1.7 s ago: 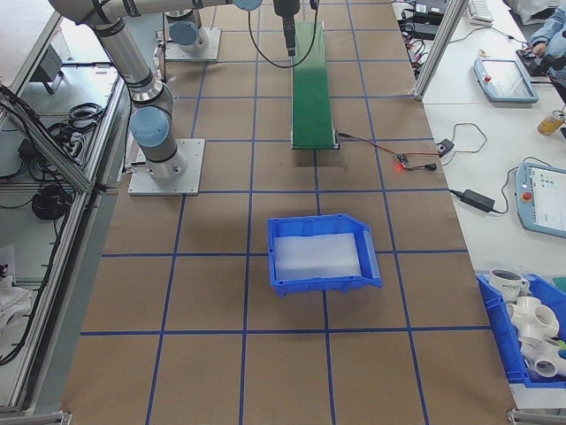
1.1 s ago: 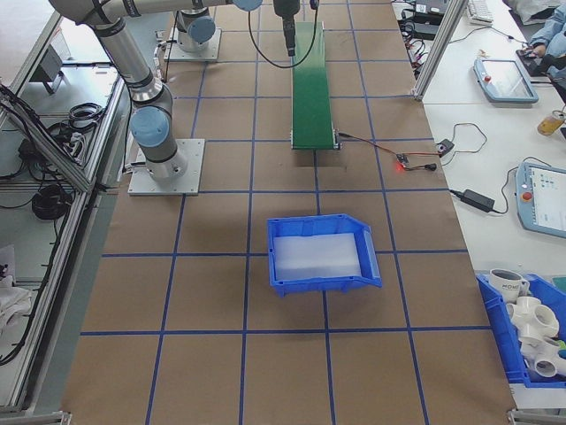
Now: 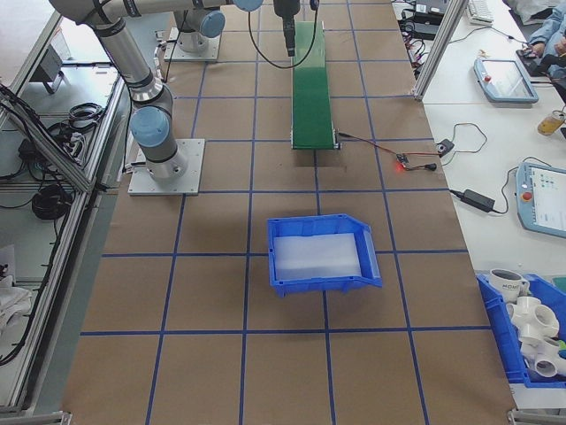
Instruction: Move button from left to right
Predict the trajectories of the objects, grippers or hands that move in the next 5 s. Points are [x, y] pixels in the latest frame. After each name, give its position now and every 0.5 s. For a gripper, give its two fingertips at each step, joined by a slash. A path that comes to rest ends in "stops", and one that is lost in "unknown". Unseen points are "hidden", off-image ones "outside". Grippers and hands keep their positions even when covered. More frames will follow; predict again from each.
robot's left gripper: outside outside outside outside outside/[281, 1] [281, 0]/[281, 0] outside outside [309, 7]/[309, 7] [309, 18]/[309, 18] [308, 19]/[309, 26]

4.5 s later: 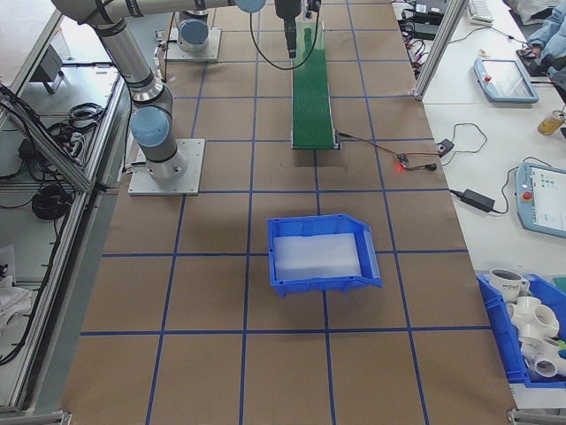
green push button: [309, 15] [308, 23] [308, 33] [308, 42] [308, 50] [309, 57] hidden hidden hidden hidden [311, 96]
robot's left gripper: [309, 18]/[309, 18] [308, 18]/[309, 26] [307, 18]/[308, 27] [298, 7]/[301, 16] outside/[296, 1] outside outside outside outside outside outside
robot's right gripper: [292, 42]/[294, 58] [292, 42]/[294, 58] [292, 42]/[293, 58] [296, 43]/[298, 60] [310, 60]/[312, 76] [323, 68]/[326, 84] [323, 73]/[325, 89] [319, 70]/[319, 90] [323, 71]/[317, 90] [327, 89]/[319, 107] [320, 81]/[312, 99]

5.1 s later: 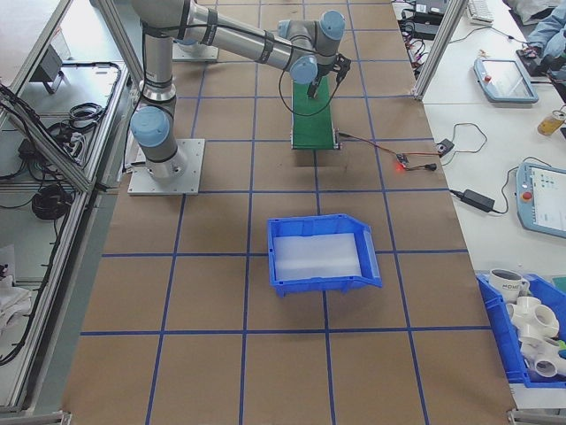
green push button: [311, 96] [312, 104] [314, 115] [319, 131] [323, 147] [325, 175] [325, 212] [325, 248] [325, 252] stops
robot's right gripper: [320, 79]/[312, 97] [320, 86]/[314, 102] [315, 108]/[314, 112] [314, 120]/[314, 122] [325, 139]/[326, 142] [321, 189]/[324, 192] [320, 235]/[326, 239] [316, 250]/[337, 257] [311, 249]/[339, 255] [300, 215]/[330, 225] [297, 135]/[320, 152]

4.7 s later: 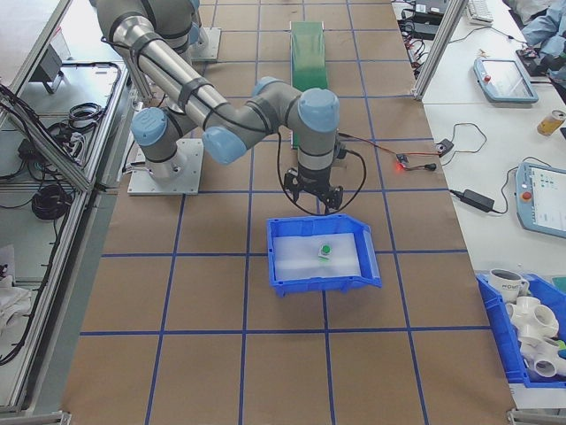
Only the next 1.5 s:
robot's right gripper: [297, 194]/[325, 207] [301, 110]/[321, 126] [298, 46]/[307, 62] [286, 29]/[292, 45]

